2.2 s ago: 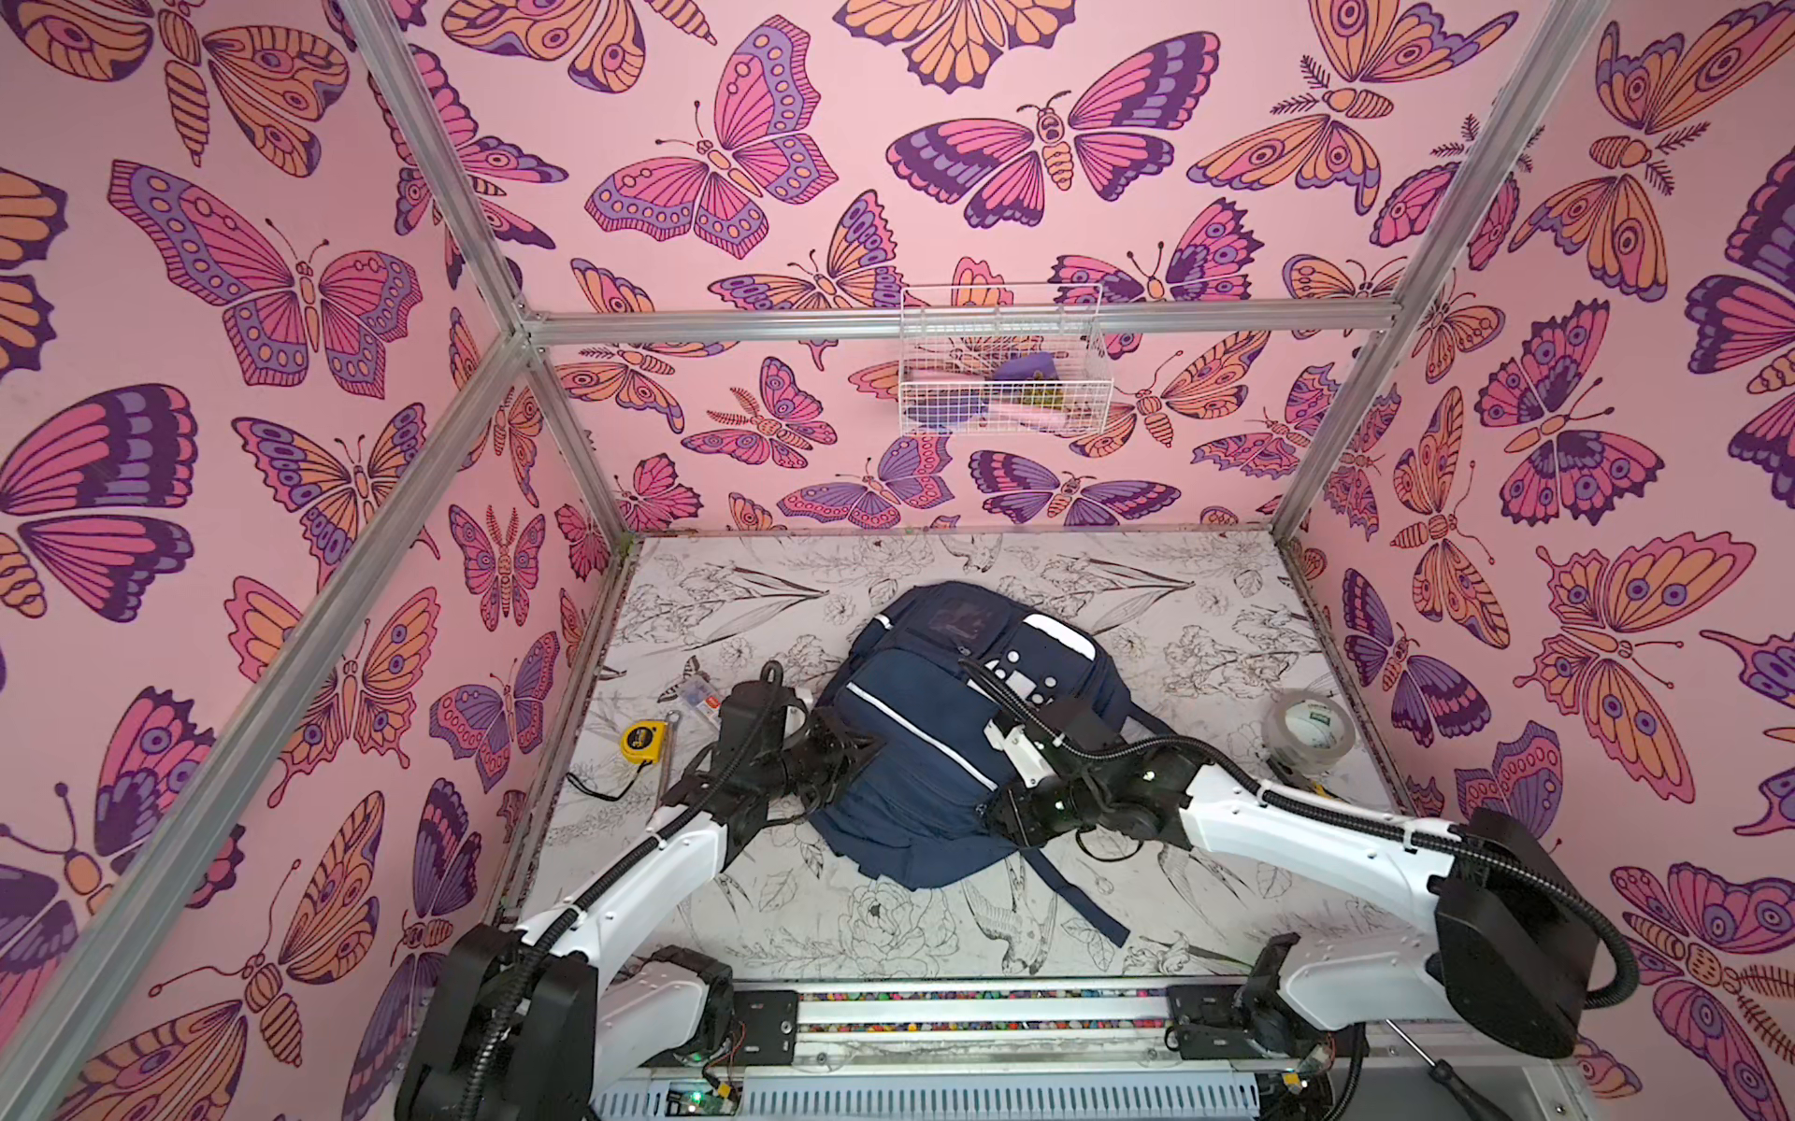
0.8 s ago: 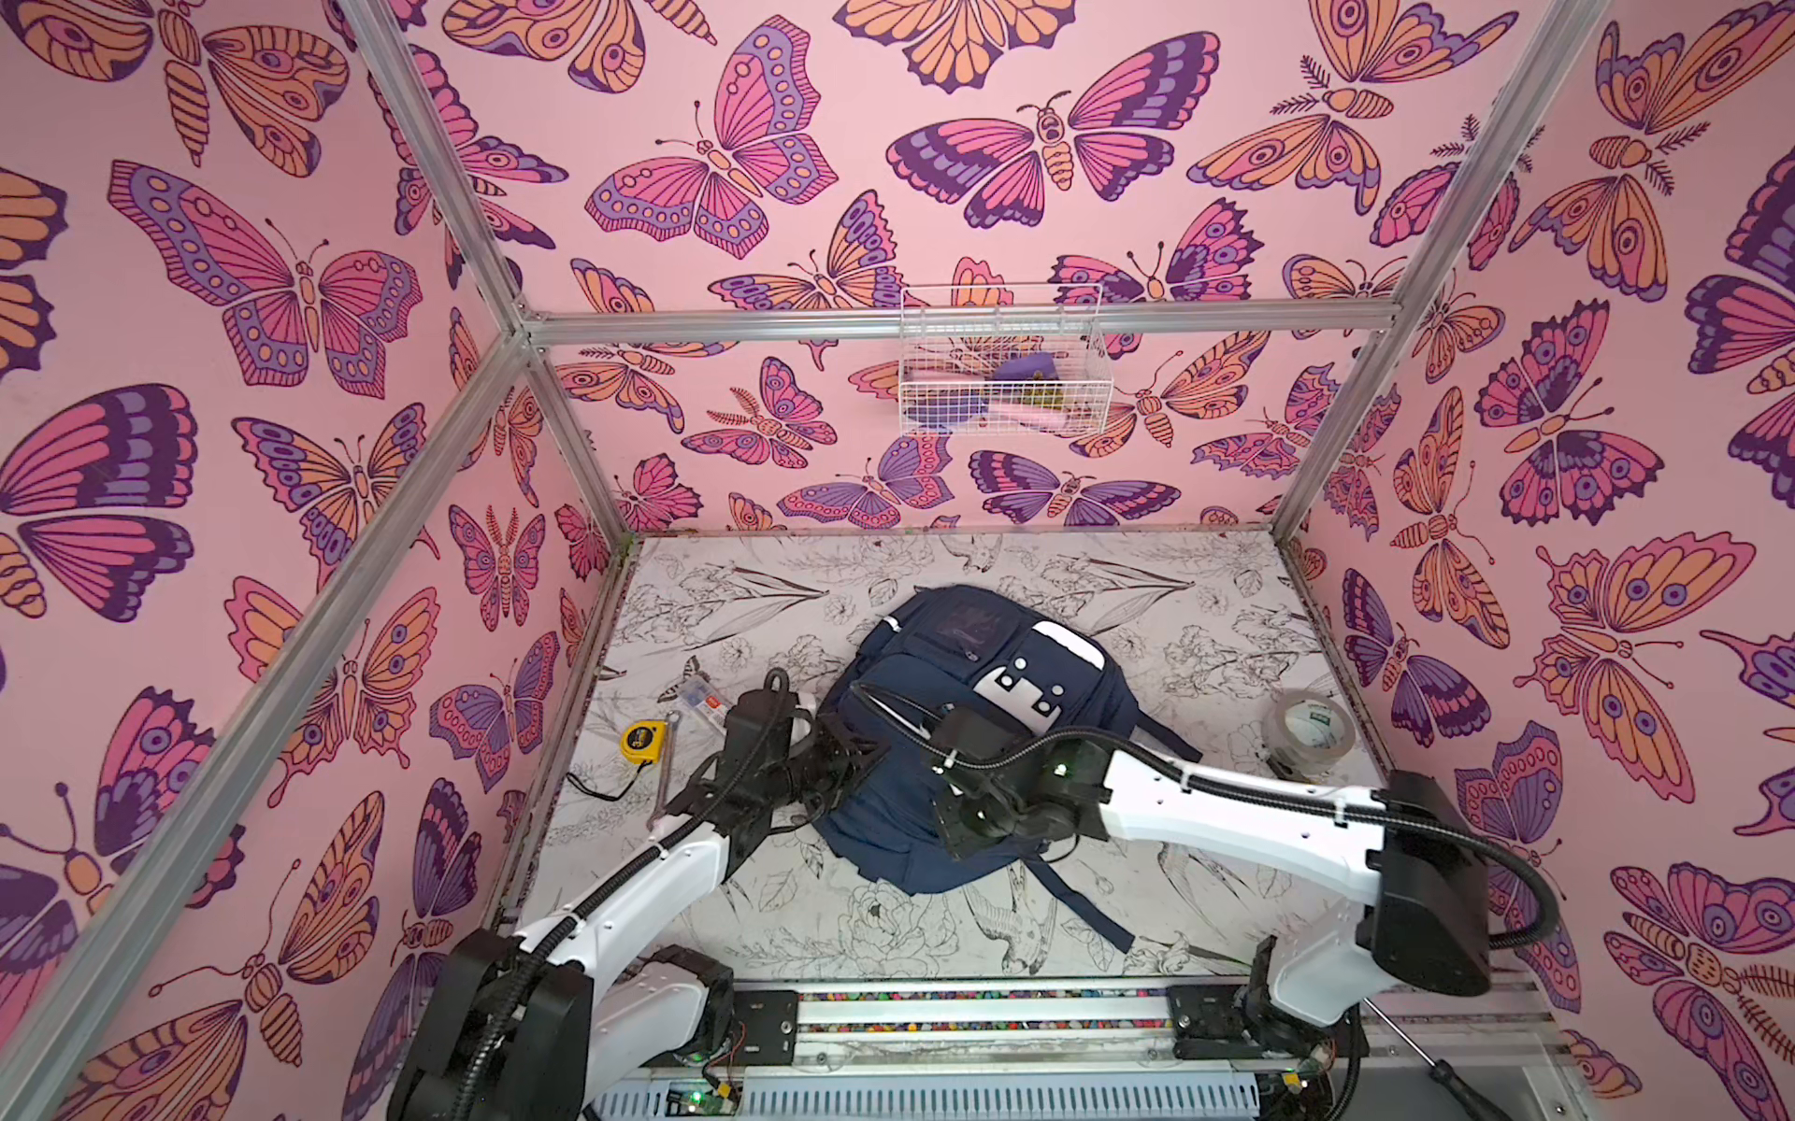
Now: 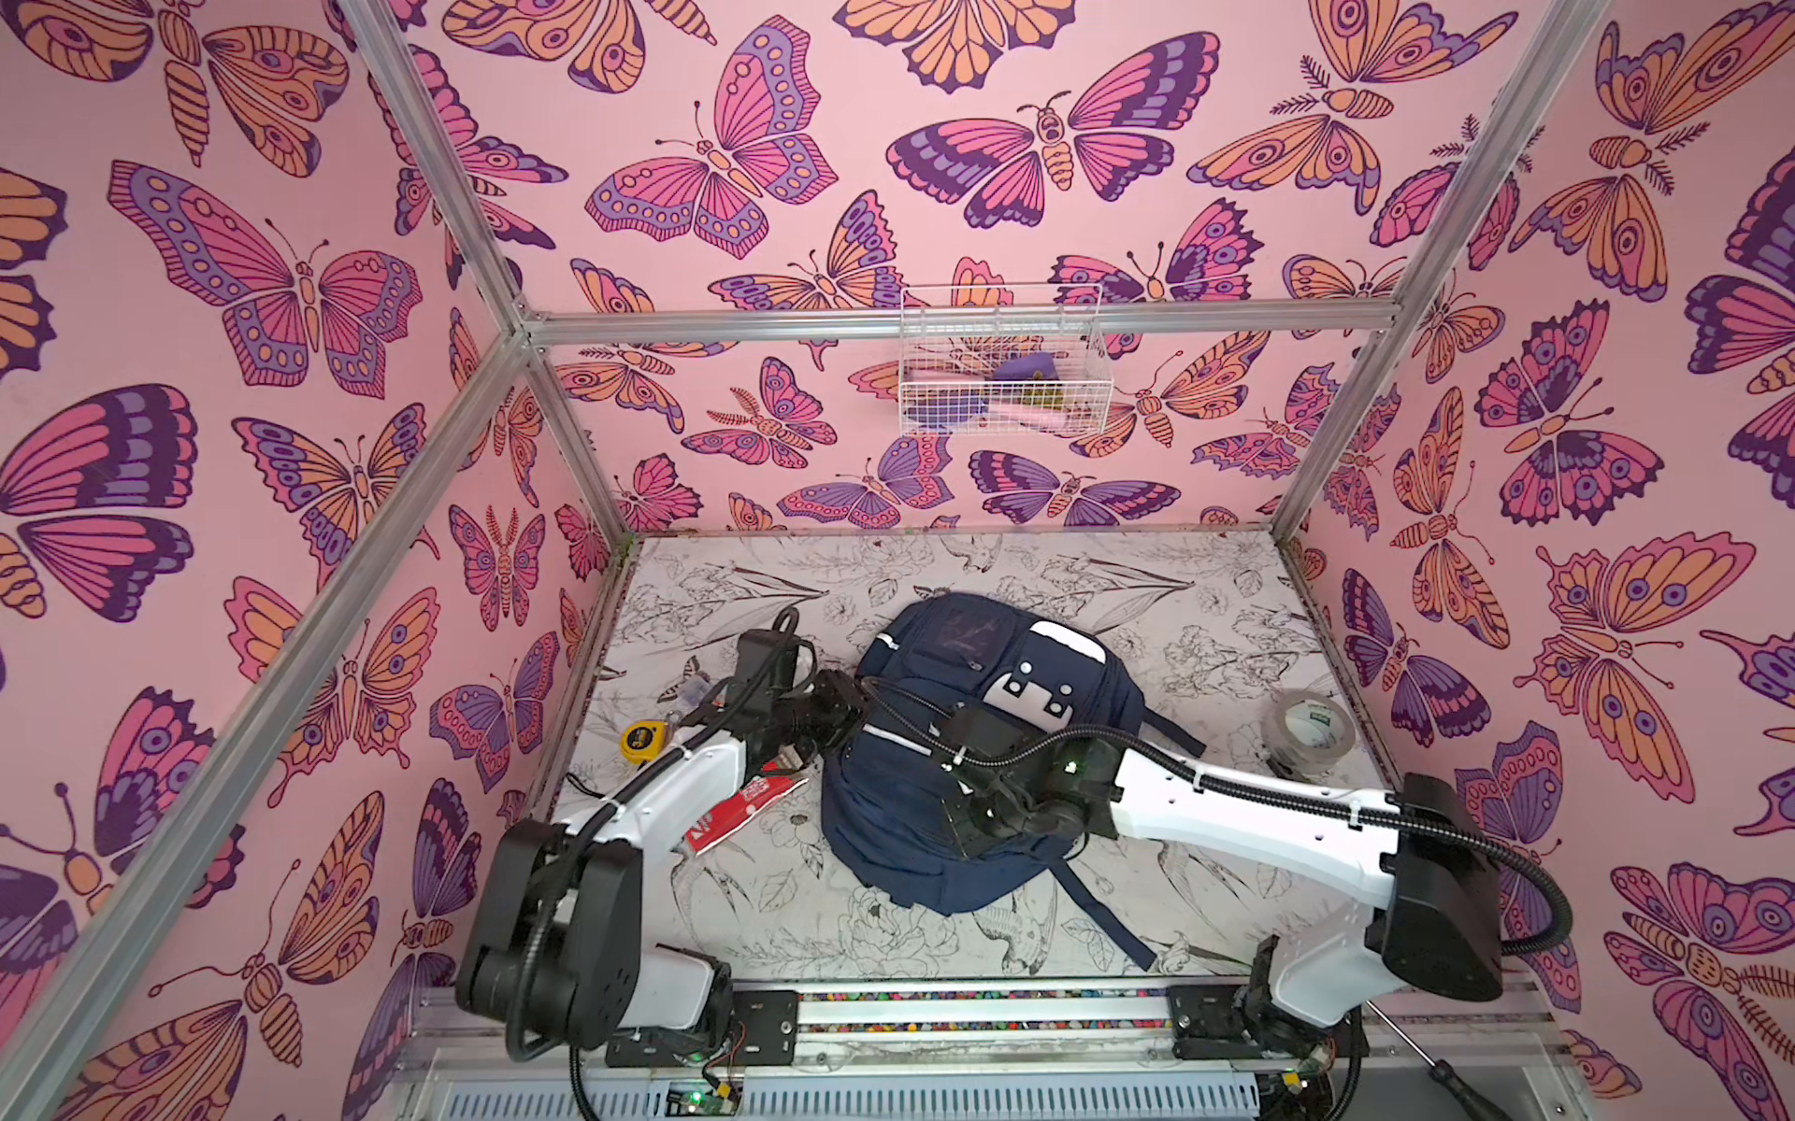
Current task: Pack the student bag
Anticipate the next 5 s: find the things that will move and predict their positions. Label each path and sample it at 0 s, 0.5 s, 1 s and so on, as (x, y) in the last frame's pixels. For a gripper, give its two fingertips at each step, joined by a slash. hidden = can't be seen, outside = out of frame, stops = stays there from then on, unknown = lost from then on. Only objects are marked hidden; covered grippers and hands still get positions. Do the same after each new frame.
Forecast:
robot's left gripper: (862, 724)/(882, 700) (861, 725)/(889, 695) (908, 705)/(909, 703) (882, 715)/(883, 713) (897, 709)/(897, 706) (901, 705)/(901, 702) (869, 725)/(882, 695) (741, 731)/(800, 689) (712, 733)/(766, 705) (712, 734)/(755, 713) (718, 732)/(749, 717)
robot's right gripper: (953, 823)/(956, 822) (967, 821)/(970, 820) (980, 822)/(983, 821) (1008, 770)/(1011, 769) (985, 799)/(988, 798) (899, 781)/(902, 780) (868, 801)/(901, 786) (908, 811)/(945, 790) (927, 797)/(963, 779) (961, 777)/(987, 766) (970, 772)/(983, 767)

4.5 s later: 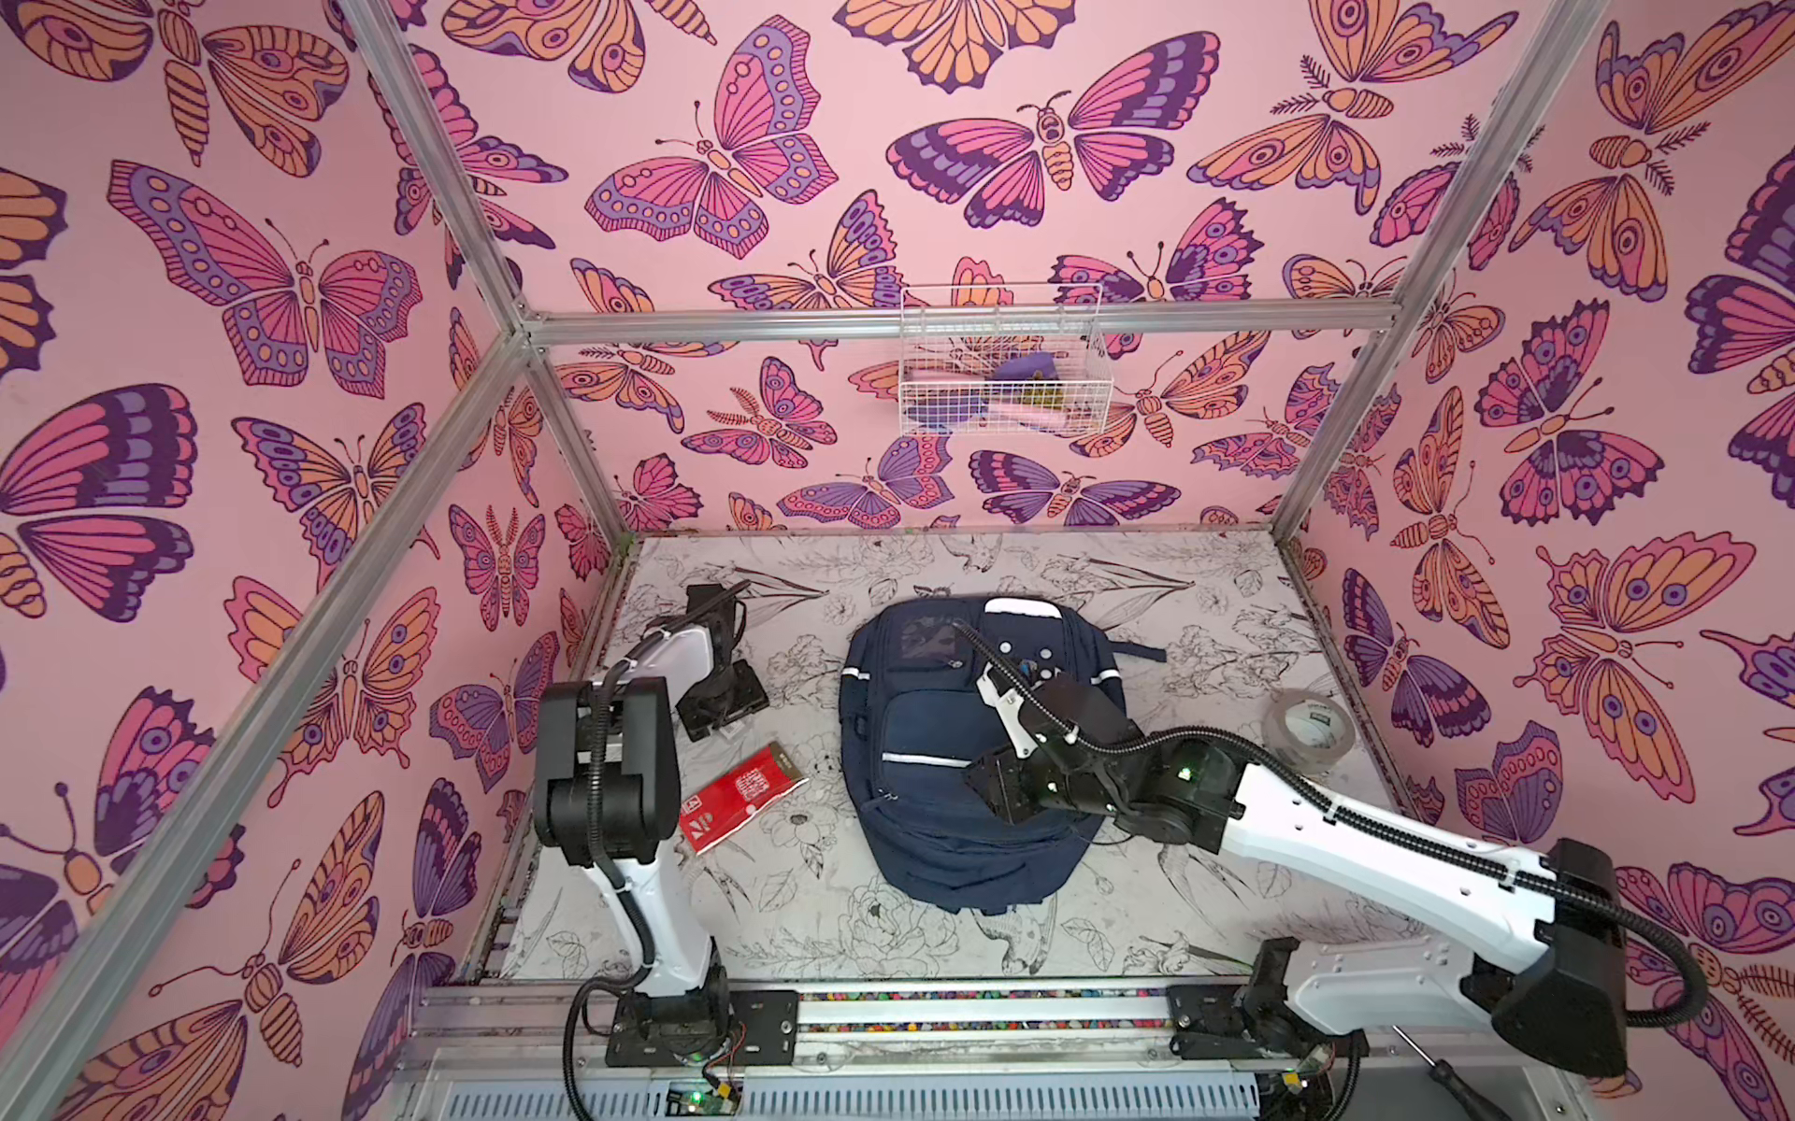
clear plastic stationery case: hidden hidden hidden (984, 720) (990, 727) (998, 737) (1036, 726) (1096, 707) (1129, 717) (1121, 697) (1099, 669)
robot's left gripper: (712, 732)/(755, 712) (719, 732)/(748, 717) (746, 701)/(774, 690) (926, 712)/(952, 729) (957, 765)/(977, 792) (956, 771)/(975, 799) (941, 749)/(973, 797) (942, 771)/(971, 826) (954, 771)/(960, 781) (958, 738)/(960, 741) (949, 701)/(952, 701)
robot's right gripper: (963, 776)/(986, 766) (971, 771)/(983, 766) (1026, 730)/(1038, 728) (1088, 684)/(1113, 694) (1027, 722)/(1046, 729) (1014, 731)/(1023, 735) (1029, 722)/(1036, 724) (1133, 683)/(1144, 687) (1164, 707)/(1175, 712) (1169, 690)/(1179, 697) (1128, 646)/(1135, 654)

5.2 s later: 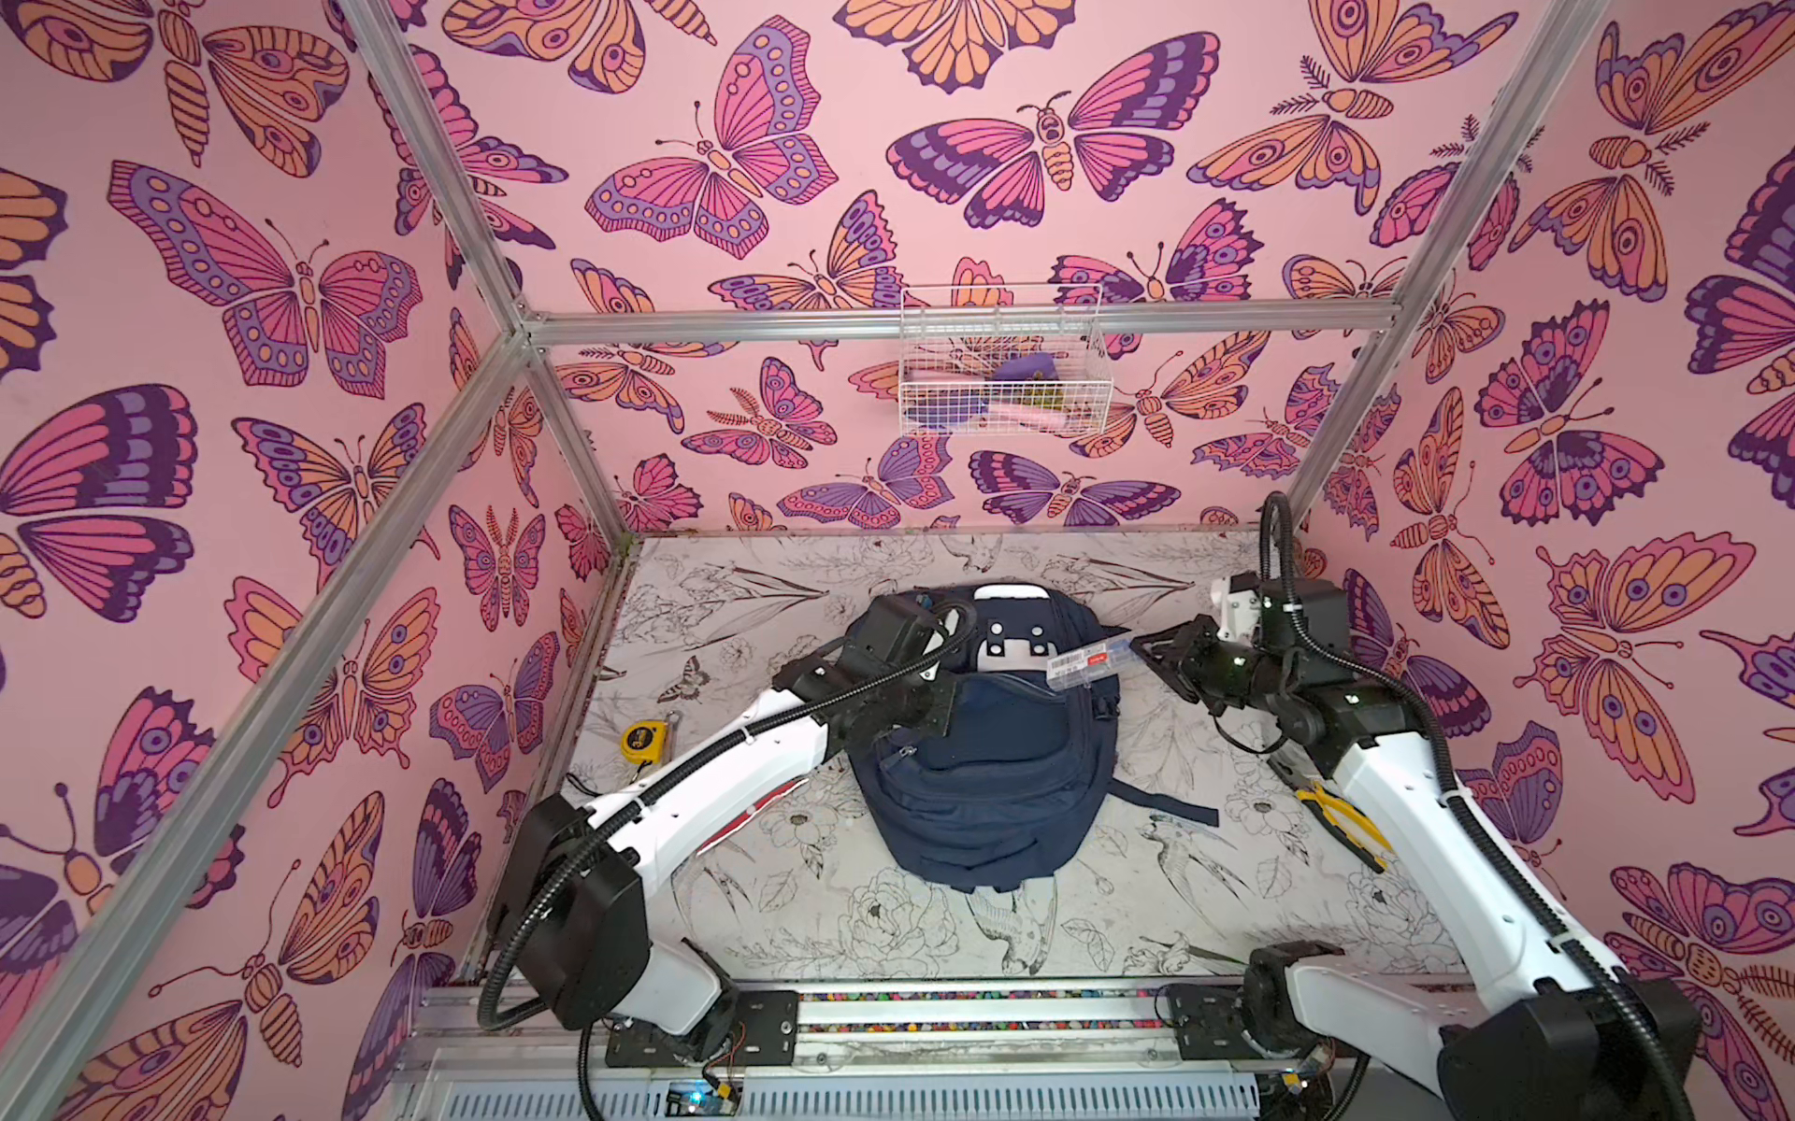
navy blue backpack: (984, 734) (984, 732) (986, 731) (994, 727) (1000, 728) (1022, 745) (996, 741) (981, 733) (968, 726) stops
clear plastic stationery case: (1091, 661) (1111, 670) (1062, 738) (1012, 715) (994, 721) (999, 740) (970, 729) hidden hidden hidden hidden
robot's left gripper: (951, 696)/(954, 697) (954, 691)/(956, 691) (963, 687)/(965, 687) (979, 690)/(982, 690) (970, 698)/(972, 698) (960, 711)/(962, 711) (926, 690)/(928, 690) (856, 693)/(906, 687) (713, 840)/(764, 779) (717, 864)/(744, 802) (718, 847)/(732, 803)
robot's right gripper: (1133, 643)/(1139, 651) (1154, 641)/(1161, 649) (1100, 737)/(1107, 745) (1042, 692)/(1049, 700) (1004, 692)/(1026, 713) (1032, 708)/(1063, 727) (1012, 698)/(1042, 712) (1024, 664)/(1058, 673) (1018, 660)/(1051, 667) stops

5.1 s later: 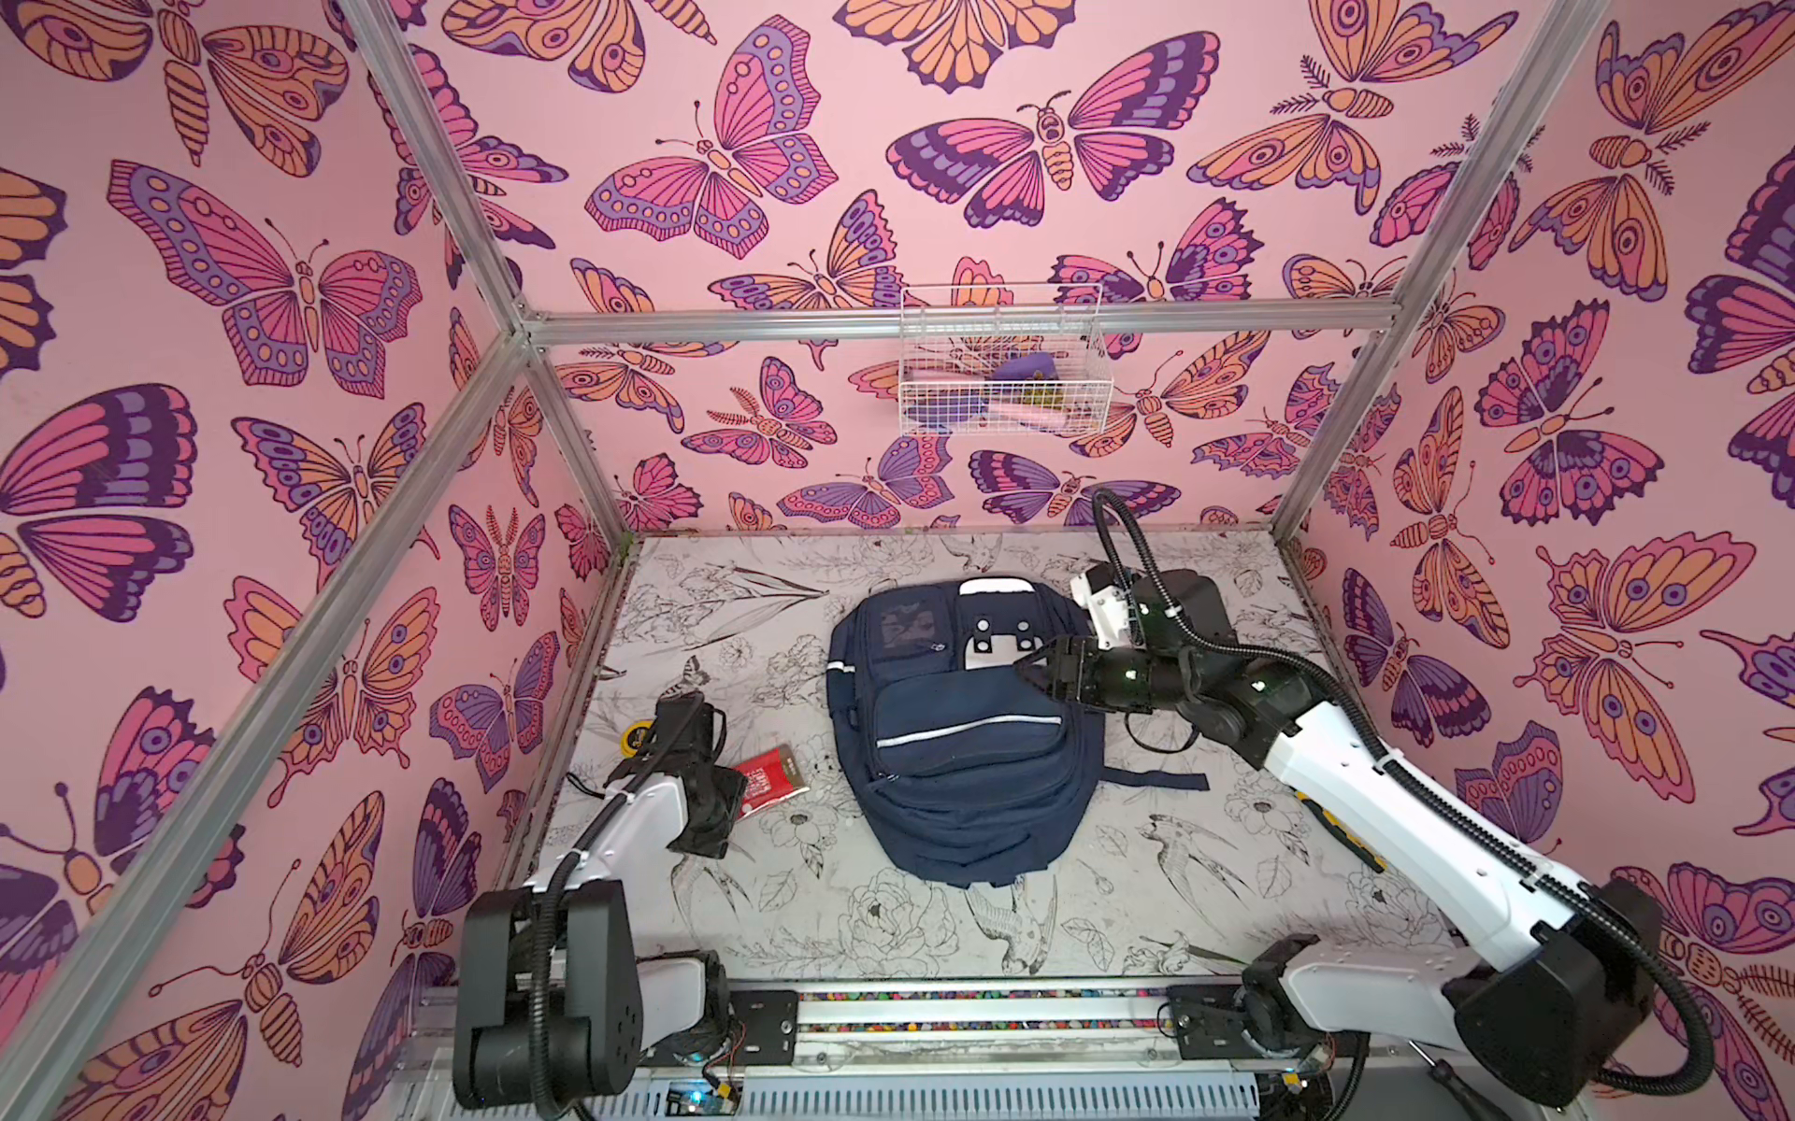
flat red box: (743, 790) (738, 785) (752, 782) (757, 712) (841, 647) (875, 642) (901, 640) (935, 636) (953, 643) stops
robot's left gripper: (718, 841)/(730, 801) (711, 819)/(719, 796) (716, 802)/(717, 801) (721, 730)/(721, 729) (803, 666)/(802, 664) (837, 659)/(837, 657) (857, 674)/(856, 654) (848, 647)/(881, 611) (907, 631)/(919, 608) (925, 619)/(924, 611) (919, 621)/(919, 620)
robot's right gripper: (1014, 668)/(1042, 675) (1018, 668)/(1046, 675) (1019, 667)/(1046, 675) (996, 659)/(1025, 667) (914, 676)/(943, 681) (912, 667)/(932, 671) (918, 663)/(919, 663) (1009, 617)/(1010, 617) (1029, 650)/(1030, 650) (1023, 662)/(1024, 662) (1019, 645)/(1030, 660)

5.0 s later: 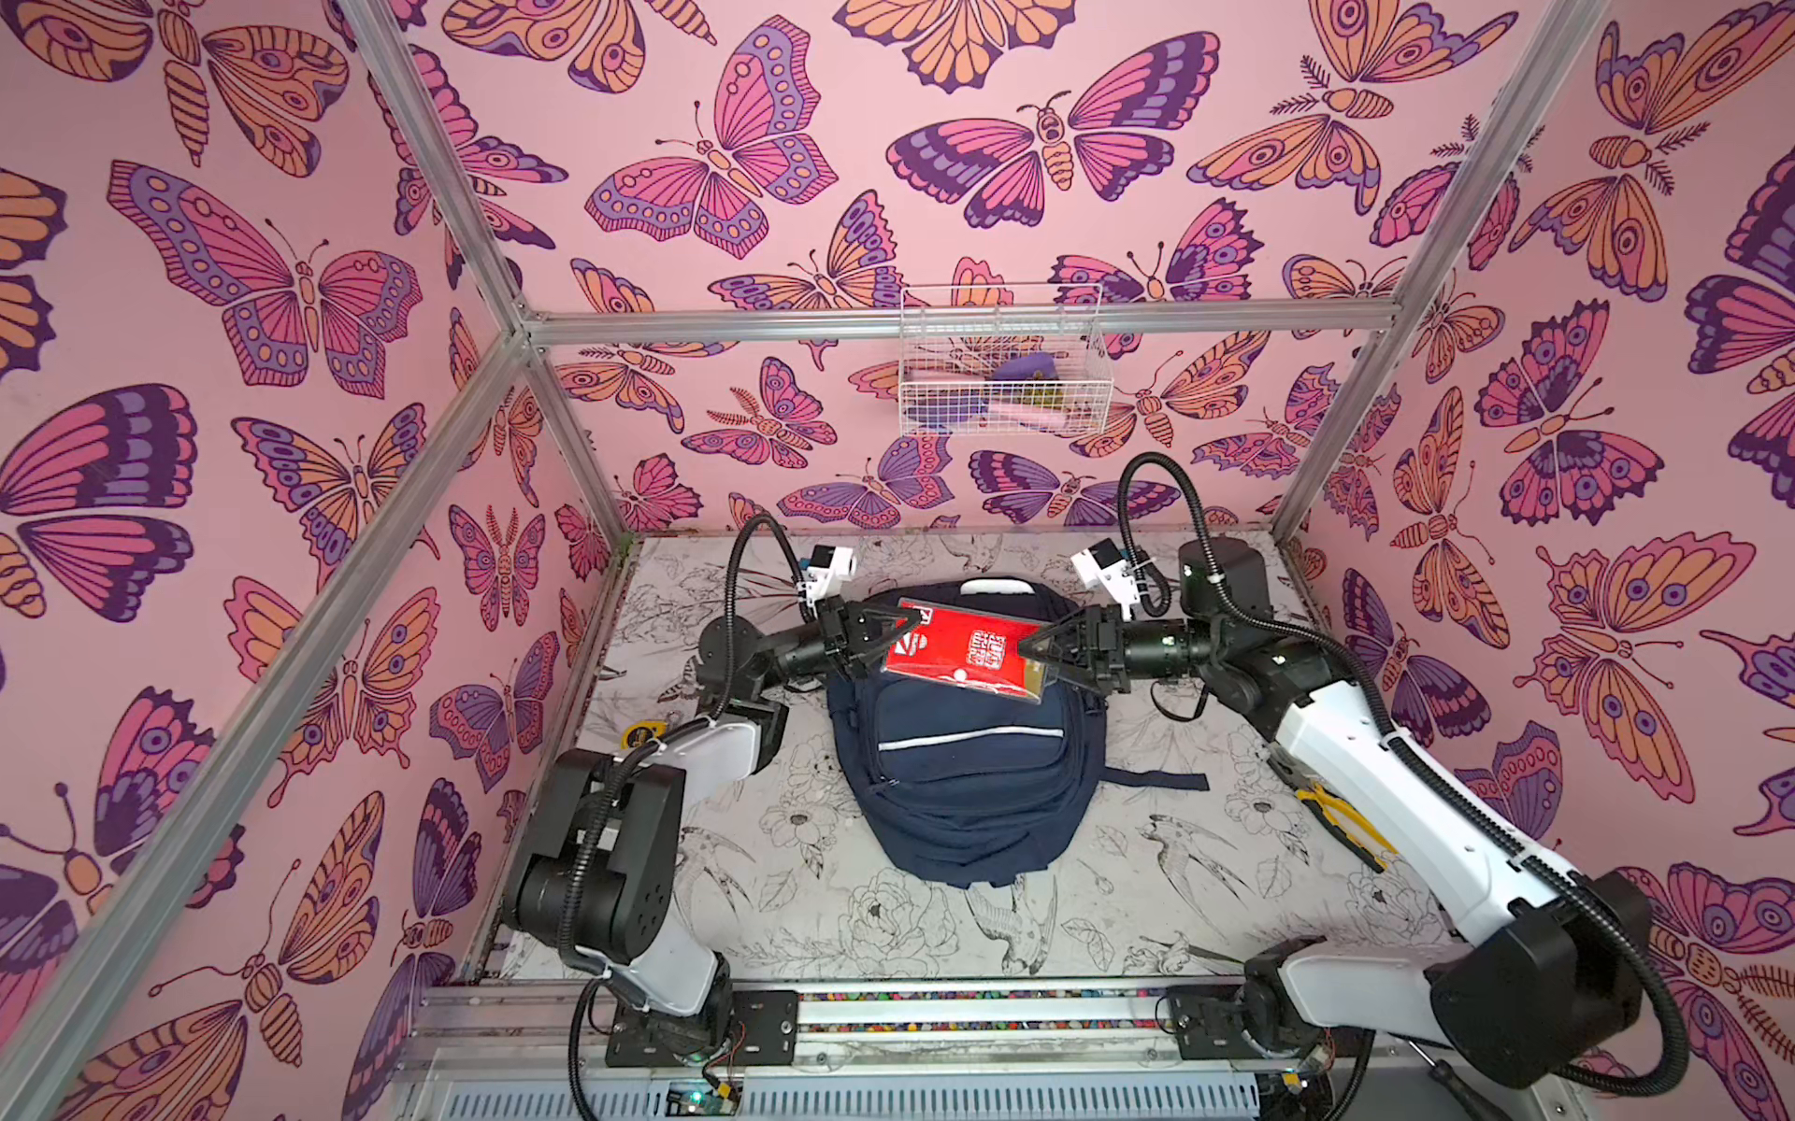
flat red box: (965, 650) (968, 636) (965, 639) (1043, 684) (1122, 730) (1142, 749) (1111, 744) (1074, 745) (1046, 739) (1034, 748) (1024, 753)
robot's left gripper: (922, 621)/(921, 620) (918, 623)/(918, 622) (912, 634)/(910, 625) (907, 686)/(948, 692) (944, 759)/(987, 796) (960, 752)/(966, 757) (956, 715)/(959, 716) (957, 702)/(960, 703) (963, 708)/(965, 709) (966, 698)/(968, 699) (975, 699)/(977, 700)
robot's right gripper: (1019, 648)/(1028, 661) (1004, 643)/(1010, 654) (1012, 644)/(1013, 645) (1121, 690)/(1122, 691) (1186, 762)/(1188, 763) (1178, 748)/(1180, 750) (1151, 740)/(1153, 741) (1092, 743)/(1092, 744) (1053, 731)/(1054, 732) (1077, 748)/(1077, 749) (1055, 775)/(1056, 775)

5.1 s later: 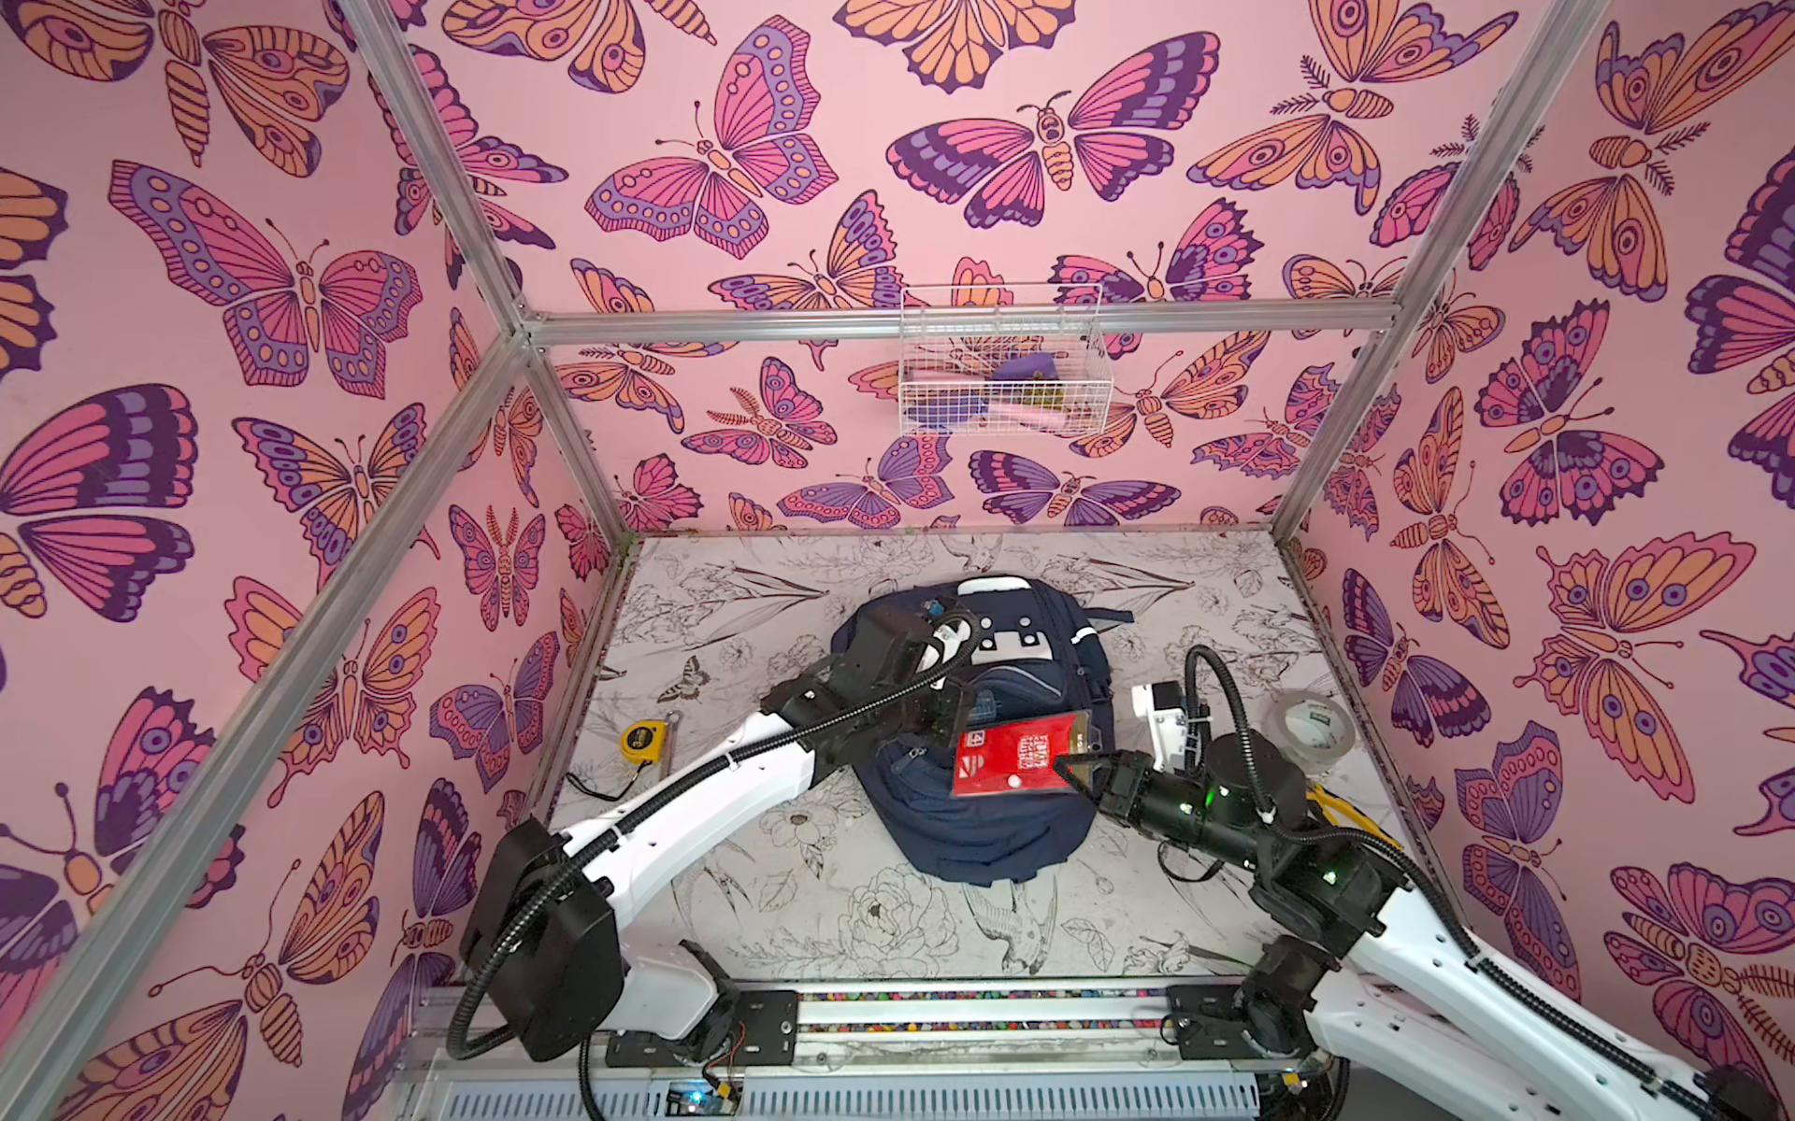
navy blue backpack: (973, 723) (973, 726) (965, 727) (960, 728) (943, 724) stops
flat red box: (1021, 754) (990, 729) (971, 728) (973, 731) (957, 725) (958, 732) (959, 734) (959, 734) (959, 735) (959, 737) hidden
robot's left gripper: (974, 698)/(977, 700) (973, 704)/(976, 705) (960, 707)/(962, 708) (957, 705)/(960, 706) (955, 718)/(957, 719) (949, 725)/(951, 726) (947, 726)/(950, 728) (942, 732)/(944, 733) (947, 734)/(949, 735) (947, 740)/(950, 741) (876, 745)/(922, 745)
robot's right gripper: (1055, 762)/(1055, 763) (1017, 735)/(1018, 736) (991, 724)/(991, 725) (1018, 741)/(1019, 742) (972, 716)/(973, 718) (996, 714)/(1017, 732) (1008, 731)/(1014, 735) (997, 704)/(1001, 706) (997, 778)/(1006, 779) (986, 763)/(989, 763) (985, 770)/(1011, 770)

